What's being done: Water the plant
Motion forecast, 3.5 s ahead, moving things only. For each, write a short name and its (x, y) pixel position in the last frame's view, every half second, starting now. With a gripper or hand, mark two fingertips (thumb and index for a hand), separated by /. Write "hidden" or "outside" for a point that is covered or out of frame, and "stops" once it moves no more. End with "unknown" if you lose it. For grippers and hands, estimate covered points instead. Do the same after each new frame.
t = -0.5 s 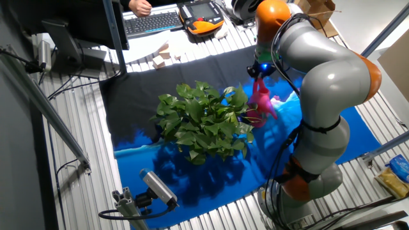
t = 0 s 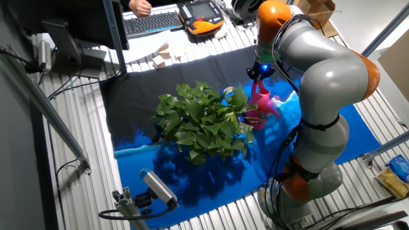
human hand: (151, 7)/(148, 9) (151, 7)/(148, 9) (151, 7)/(148, 9) (151, 7)/(148, 9) (151, 7)/(148, 9) (152, 6)/(149, 8) (158, 5)/(157, 10) (164, 7)/(167, 13)
gripper: (249, 81)/(263, 80) (249, 82)/(262, 81) (248, 82)/(261, 81) (247, 80)/(264, 80) (248, 76)/(266, 75) (254, 69)/(269, 69) (268, 69)/(268, 69) (273, 68)/(274, 68)

